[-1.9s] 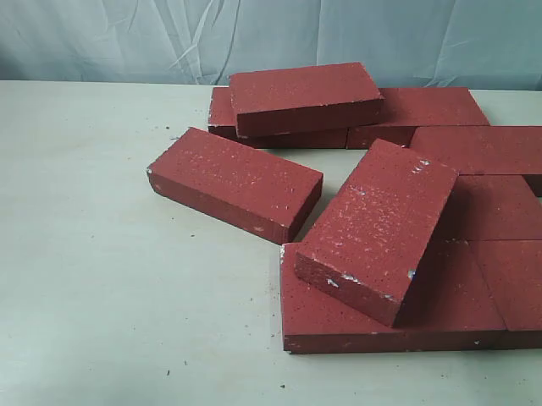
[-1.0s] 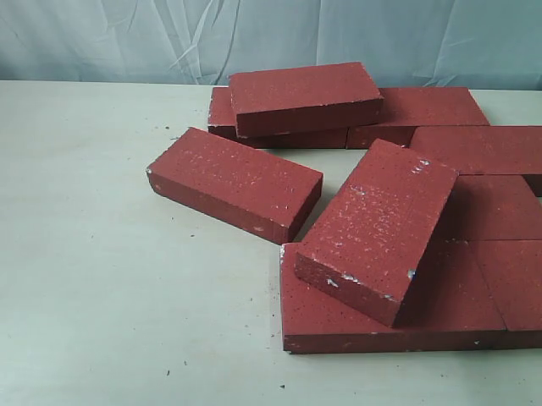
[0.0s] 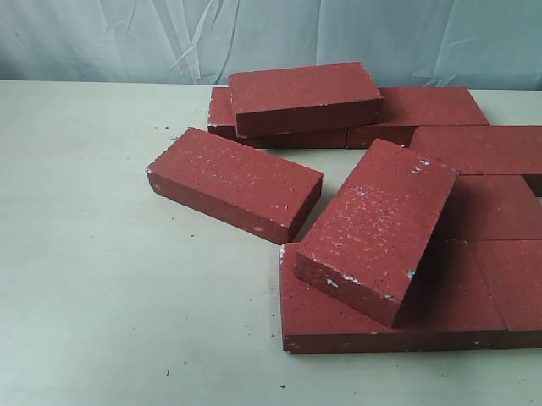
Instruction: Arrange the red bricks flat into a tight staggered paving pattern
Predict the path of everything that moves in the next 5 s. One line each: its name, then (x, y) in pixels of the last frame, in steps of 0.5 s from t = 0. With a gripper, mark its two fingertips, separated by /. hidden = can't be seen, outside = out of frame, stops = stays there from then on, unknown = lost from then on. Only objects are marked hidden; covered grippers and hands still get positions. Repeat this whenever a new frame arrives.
red brick: (235, 184) (235, 184) (235, 184) (235, 184) (235, 184) (232, 169) (240, 161) stops
robot's left gripper: outside outside (44, 114)/(45, 114) (88, 137)/(89, 137) (114, 147)/(114, 147) (116, 145)/(116, 146) (117, 146)/(118, 146) (123, 156)/(123, 156) (148, 162)/(148, 163) (154, 158)/(154, 158) (148, 154)/(148, 154)
robot's right gripper: outside (419, 34)/(419, 34) (275, 127)/(275, 127) (229, 238)/(229, 238) (252, 242)/(252, 242) (245, 201)/(245, 201) (268, 184)/(268, 184) (284, 188)/(284, 188) (307, 125)/(307, 125) (358, 141)/(358, 141) (315, 137)/(315, 137)

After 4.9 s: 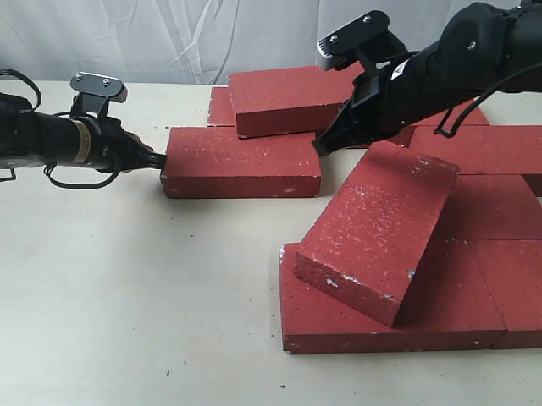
red brick: (241, 162) (244, 162) (253, 162) (263, 162) (270, 161) (274, 161) (278, 161) (281, 161) (282, 161) (286, 161) (290, 161)
robot's left gripper: (151, 156)/(151, 156) (168, 160)/(168, 160) (182, 161)/(182, 161) (190, 163)/(190, 163) (195, 164)/(195, 164) (192, 159)/(192, 160) (199, 162)/(199, 162) (200, 162)/(200, 162) (201, 170)/(201, 170) (210, 178)/(210, 178) (215, 178)/(216, 178)
robot's right gripper: (334, 133)/(334, 133) (274, 156)/(274, 156) (265, 191)/(265, 191) (275, 189)/(275, 189) (287, 188)/(287, 188) (294, 175)/(294, 175) (294, 187)/(294, 187) (293, 205)/(293, 205) (299, 184)/(299, 184) (304, 189)/(304, 189) (311, 191)/(311, 191)

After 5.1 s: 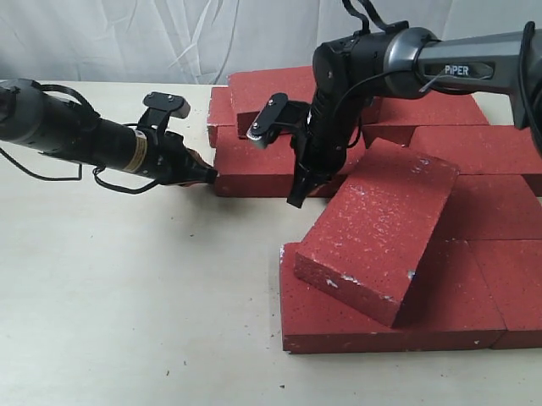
red brick: (291, 161) (296, 161) (315, 163) (326, 163) (335, 163) (340, 163) stops
robot's left gripper: (215, 178)/(215, 178) (219, 179)/(219, 179) (238, 179)/(239, 179) (246, 177)/(247, 177) (259, 179)/(259, 179) (266, 179)/(266, 179) (256, 181)/(257, 181) (246, 166)/(247, 166) (221, 147)/(221, 147) (233, 144)/(233, 144) (286, 189)/(287, 189)
robot's right gripper: (308, 191)/(308, 191) (307, 179)/(307, 179) (329, 119)/(329, 119) (383, 102)/(383, 102) (387, 104)/(387, 104) (384, 107)/(384, 107) (381, 104)/(381, 104) (378, 102)/(378, 102) (361, 94)/(361, 94) (430, 44)/(430, 44) (473, 112)/(473, 112)

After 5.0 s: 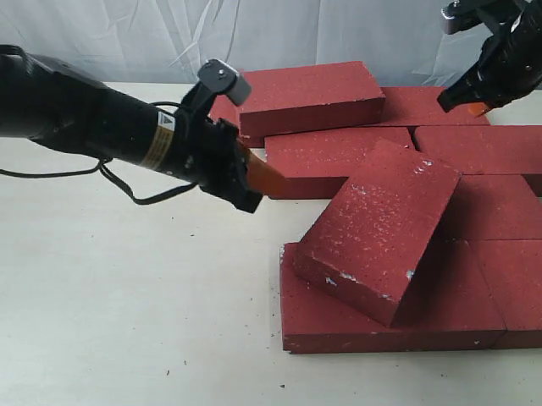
red brick with white chips: (377, 230) (377, 230) (377, 230) (377, 230) (377, 230) (377, 230) (378, 223) (373, 208) (338, 185) (258, 178) (190, 176)
robot's left gripper: (286, 189)/(287, 189) (352, 241)/(352, 241) (419, 277)/(419, 277) (226, 207)/(227, 208) (323, 288)/(323, 289) (346, 327)/(346, 328) (366, 298)/(366, 298) (358, 295)/(358, 295) (270, 237)/(271, 237) (158, 217)/(158, 217) (86, 204)/(86, 204)
robot's right gripper: (473, 112)/(473, 112) (444, 114)/(444, 114) (443, 114)/(443, 114) (441, 115)/(441, 115) (439, 141)/(439, 141) (427, 148)/(427, 148) (430, 161)/(430, 161) (421, 145)/(421, 145) (396, 149)/(396, 149) (327, 147)/(327, 147) (276, 173)/(276, 173)

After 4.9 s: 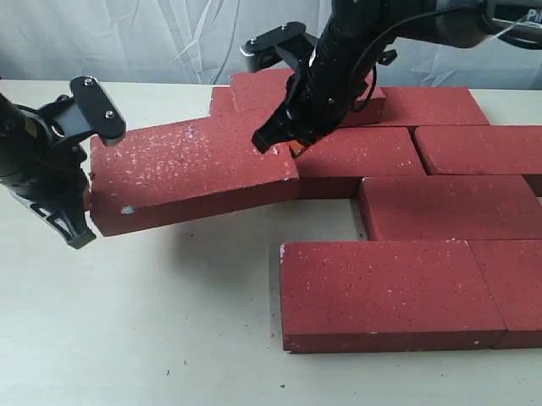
red brick with white chips: (194, 173) (177, 189) (163, 202) (163, 202) (165, 224) (165, 224) (165, 224) (165, 224) (165, 224) (170, 224) (180, 222)
robot's left gripper: (96, 207)/(96, 208) (76, 187)/(76, 187) (69, 204)/(70, 204) (55, 202)/(55, 203) (58, 167)/(59, 167) (59, 164)/(59, 164) (59, 163)/(59, 163) (54, 174)/(55, 174) (70, 193)/(70, 193) (92, 198)/(92, 199) (99, 207)/(99, 207)
robot's right gripper: (282, 156)/(282, 156) (260, 215)/(260, 215) (258, 226)/(258, 226) (267, 205)/(267, 205) (244, 167)/(244, 167) (268, 165)/(268, 165) (240, 159)/(240, 159) (225, 259)/(225, 259) (207, 287)/(207, 287) (229, 273)/(229, 273) (256, 268)/(256, 268)

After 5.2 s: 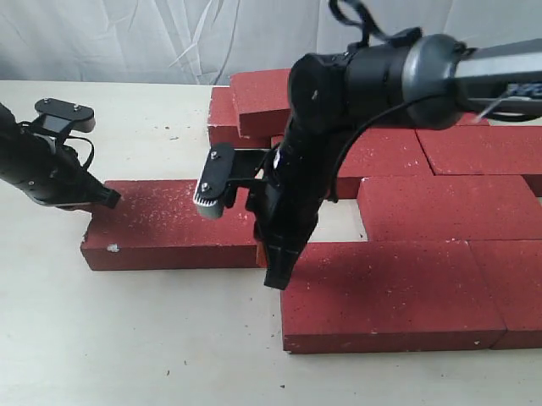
red brick with white chips: (180, 222) (180, 222) (180, 222) (188, 222) (196, 221) (207, 221) (222, 221) (237, 221) (252, 221) (263, 221) (276, 221)
robot's left gripper: (98, 206)/(99, 206) (82, 189)/(82, 189) (92, 201)/(92, 201) (110, 202)/(110, 202) (115, 196)/(116, 196) (122, 206)/(122, 206) (126, 205)/(126, 205) (146, 210)/(147, 210) (163, 204)/(163, 204) (175, 204)/(175, 204) (188, 203)/(188, 203)
robot's right gripper: (265, 263)/(265, 263) (293, 197)/(293, 197) (290, 209)/(290, 209) (287, 213)/(287, 213) (286, 198)/(286, 198) (297, 204)/(297, 204) (345, 171)/(345, 171) (341, 165)/(341, 165) (340, 165)/(340, 165) stops

